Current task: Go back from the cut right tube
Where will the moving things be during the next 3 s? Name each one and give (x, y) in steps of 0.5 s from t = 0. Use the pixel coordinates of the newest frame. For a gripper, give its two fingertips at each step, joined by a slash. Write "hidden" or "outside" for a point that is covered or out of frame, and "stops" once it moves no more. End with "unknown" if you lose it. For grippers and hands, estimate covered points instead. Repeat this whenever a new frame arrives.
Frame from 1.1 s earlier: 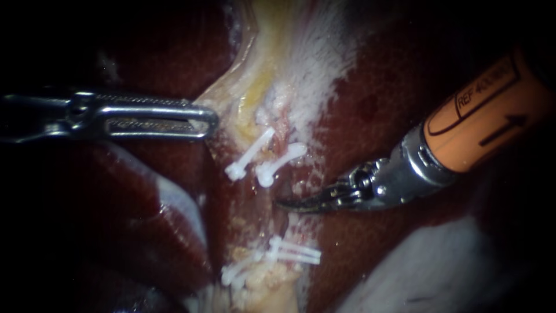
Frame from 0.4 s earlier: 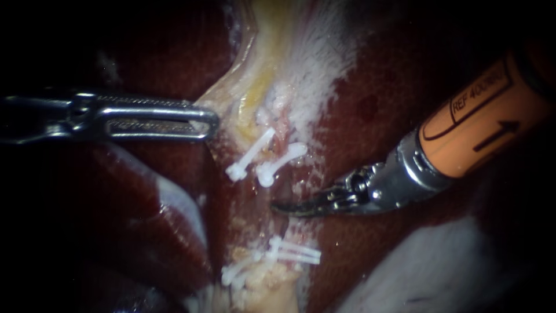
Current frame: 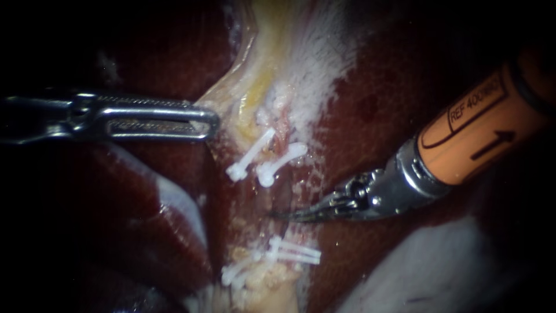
gallbladder with clipped tubes: (255, 91) (255, 91) (255, 91) (255, 91) (255, 91) (258, 91) (267, 94)
left gripper: (218, 119)/(215, 130) (218, 119)/(215, 130) (219, 118)/(215, 130) (219, 118)/(215, 130) (219, 117)/(215, 130) (221, 116)/(217, 129) (235, 128)/(231, 137)
right gripper: (266, 213)/(268, 217) (262, 215)/(266, 219) (300, 211)/(294, 231) (318, 193)/(322, 225) (335, 175)/(351, 219) (339, 164)/(355, 211) (341, 166)/(358, 214)

